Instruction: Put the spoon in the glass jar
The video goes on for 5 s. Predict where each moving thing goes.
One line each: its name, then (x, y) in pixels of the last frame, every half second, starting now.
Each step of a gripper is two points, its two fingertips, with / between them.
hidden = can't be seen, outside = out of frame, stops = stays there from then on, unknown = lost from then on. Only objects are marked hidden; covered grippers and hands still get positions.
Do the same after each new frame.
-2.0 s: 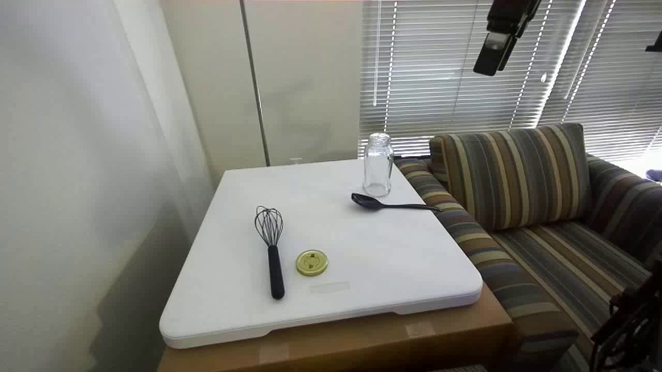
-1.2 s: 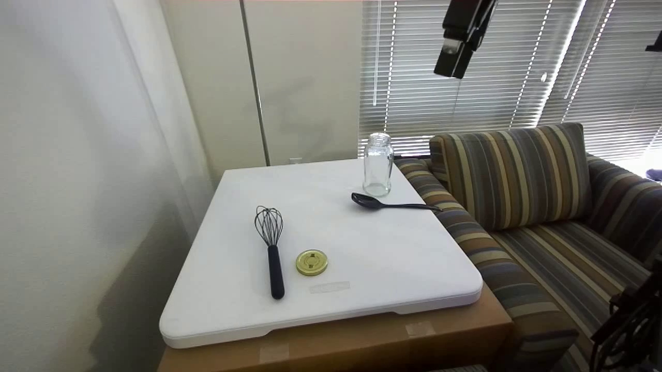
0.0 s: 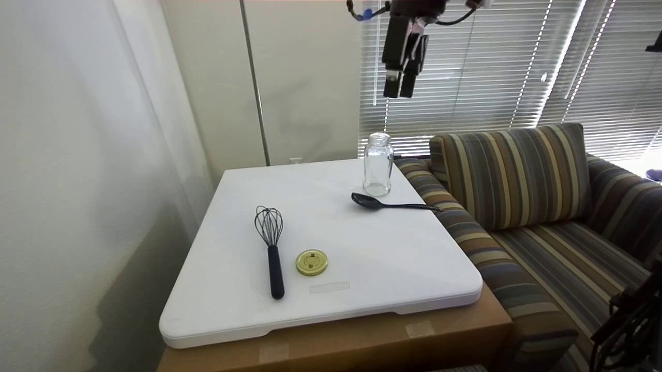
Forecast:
gripper: (404, 96)/(391, 98) (379, 111)/(361, 113) (378, 137)/(347, 150) (376, 175)/(340, 191) (378, 186)/(345, 203) (377, 188)/(345, 205) (375, 199)/(346, 216) stops

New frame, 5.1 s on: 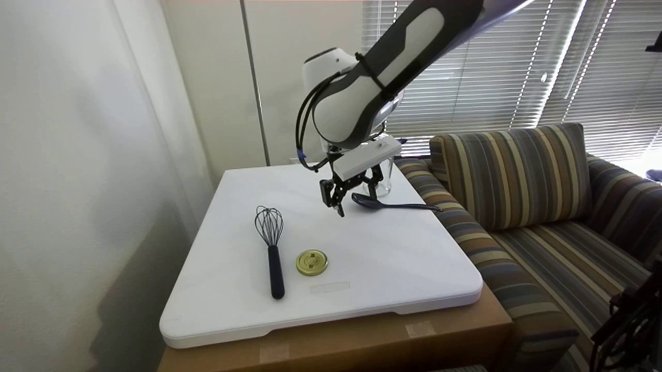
gripper: (372, 198)/(343, 214) (372, 198)/(343, 214) (371, 199)/(342, 215) (371, 199)/(342, 215) (373, 206)/(346, 223) (371, 210)/(342, 227) (371, 219)/(343, 238) (374, 241)/(353, 269) stops

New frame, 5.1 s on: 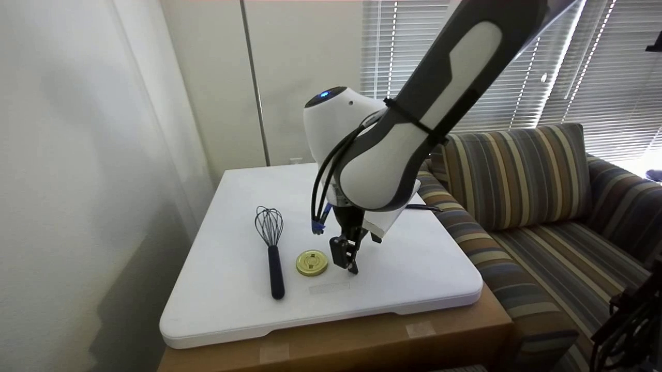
gripper: (375, 242)/(354, 270) (362, 213)/(340, 237) (360, 197)/(334, 217) (359, 194)/(333, 213) (365, 178)/(340, 198) (364, 177)/(338, 198) (364, 188)/(338, 209) (373, 180)/(348, 201) (378, 182)/(355, 203) (380, 182)/(357, 203) (380, 190)/(357, 210)

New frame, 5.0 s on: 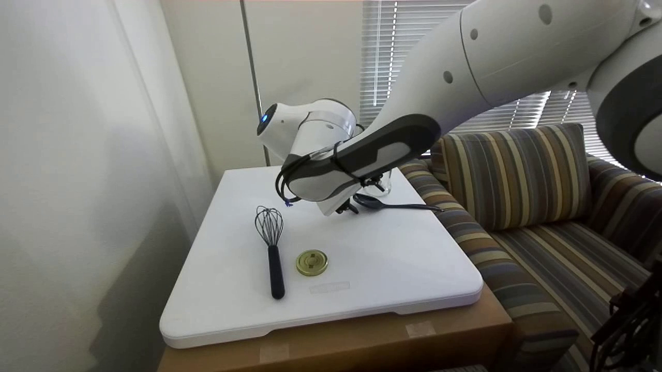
black plastic spoon: (390, 204) (390, 204) (390, 204) (390, 204) (390, 204) (390, 204) (391, 204) (391, 204) (390, 204) (385, 200) (376, 192)
gripper: (380, 190)/(357, 210) (382, 189)/(358, 211) (380, 191)/(357, 210) (373, 191)/(352, 208) (367, 195)/(352, 206) (363, 199)/(356, 204) (361, 200)/(358, 202) (360, 199)/(358, 201) (362, 200)/(359, 202) (356, 196)/(354, 198) (347, 181)/(344, 183)

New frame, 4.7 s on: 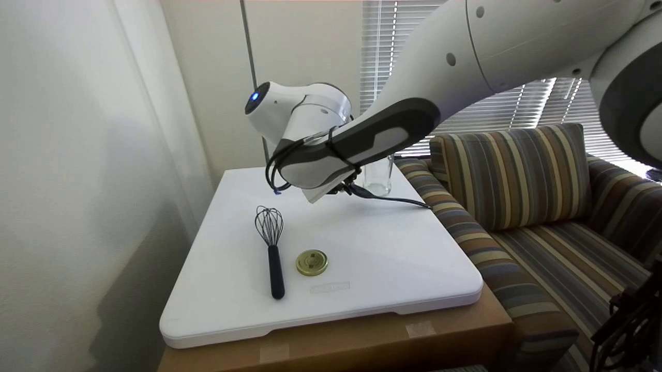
black plastic spoon: (381, 197) (372, 187) (363, 176) (357, 166) (345, 156) (339, 134) (335, 112) (336, 89) (336, 66) (344, 70) (355, 86)
gripper: (352, 190)/(350, 192) (342, 173)/(339, 175) (334, 163)/(331, 166) (329, 152)/(326, 155) (315, 138)/(312, 140) (311, 112)/(307, 113) (301, 83)/(298, 84) (303, 47)/(300, 48) (317, 35)/(314, 35) (328, 41)/(324, 41) (339, 58)/(336, 58)

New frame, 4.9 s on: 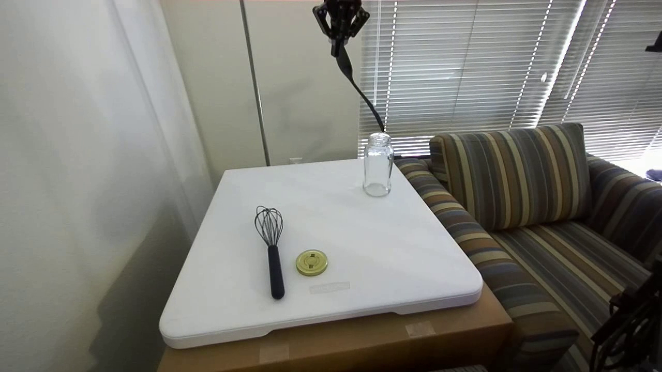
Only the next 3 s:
black plastic spoon: (355, 84) (355, 99) (363, 118) (374, 137) (376, 148) stops
gripper: (338, 56)/(335, 56) (337, 70)/(334, 70) (347, 87)/(344, 87) (367, 98)/(364, 98) (381, 102)/(378, 102) (391, 95)/(379, 95) (417, 83)/(386, 89)

